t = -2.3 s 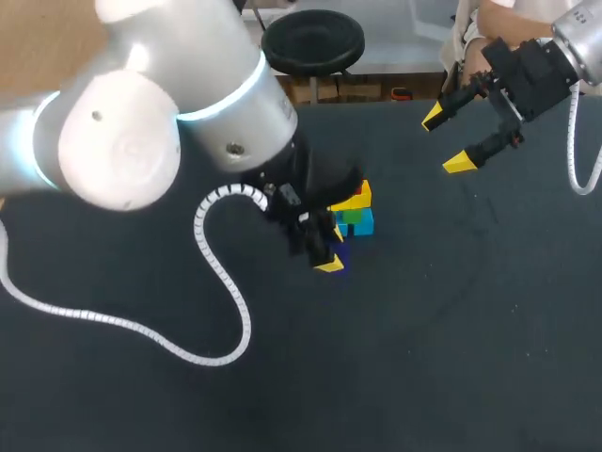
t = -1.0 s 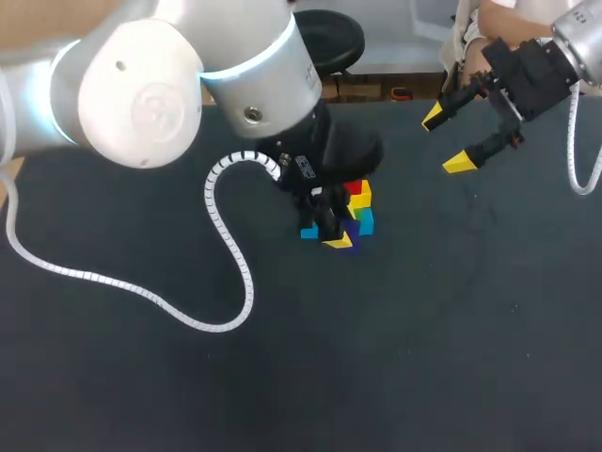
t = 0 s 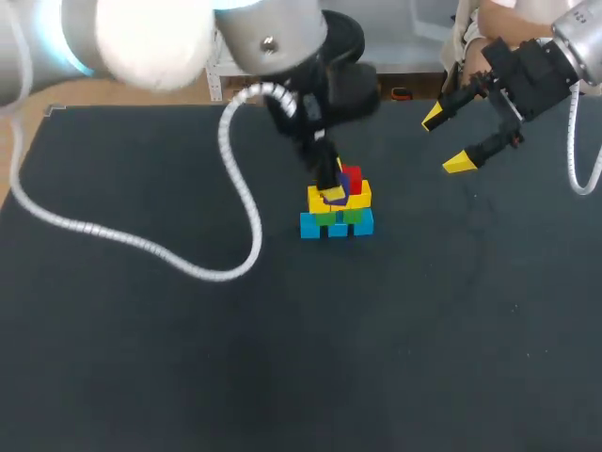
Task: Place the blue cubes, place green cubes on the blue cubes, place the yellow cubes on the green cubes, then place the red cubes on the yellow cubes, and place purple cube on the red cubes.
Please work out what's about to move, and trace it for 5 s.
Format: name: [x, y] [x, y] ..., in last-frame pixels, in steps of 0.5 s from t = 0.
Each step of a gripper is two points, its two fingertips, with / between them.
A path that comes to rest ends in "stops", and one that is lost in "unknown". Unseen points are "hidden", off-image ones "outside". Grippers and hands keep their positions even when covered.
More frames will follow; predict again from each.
purple cube: [336, 189] [339, 179] [338, 172] [336, 168] [336, 169] [338, 167] stops
robot's left gripper: [335, 180]/[335, 196] [336, 167]/[340, 178] [325, 163]/[332, 175] [333, 157]/[339, 168] [332, 159]/[338, 171] [332, 159]/[338, 170] [340, 148]/[344, 161] [335, 159]/[341, 171] [338, 161]/[344, 173] [333, 155]/[338, 168] [336, 156]/[340, 169]

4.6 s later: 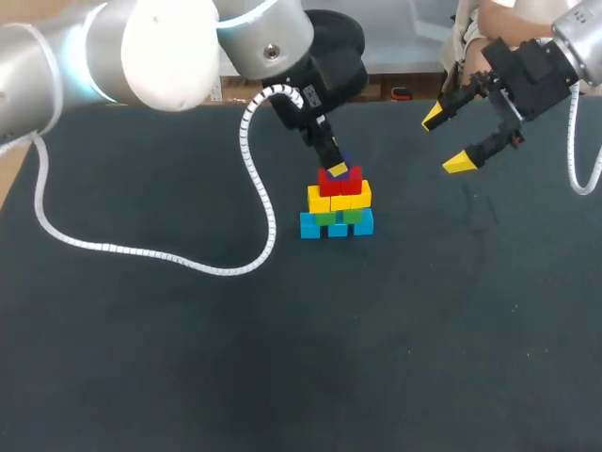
robot's left gripper: [333, 156]/[338, 170] [337, 155]/[342, 169] [338, 157]/[342, 170] [337, 157]/[342, 170] [336, 158]/[341, 171] [338, 160]/[343, 173] [337, 157]/[342, 170] [336, 157]/[341, 170] [335, 152]/[345, 176] [325, 131]/[345, 166] [327, 170]/[339, 192]

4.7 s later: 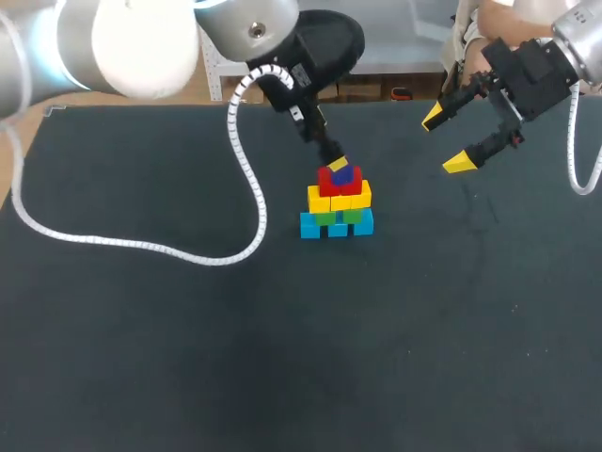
robot's left gripper: [319, 127]/[338, 165] [332, 191]/[337, 201] [342, 182]/[342, 182] [343, 183]/[343, 183] [343, 177]/[343, 177] [341, 178]/[341, 178] [340, 178]/[340, 178] [339, 176]/[339, 176] [350, 160]/[350, 160] [330, 136]/[340, 155] [313, 133]/[329, 173]

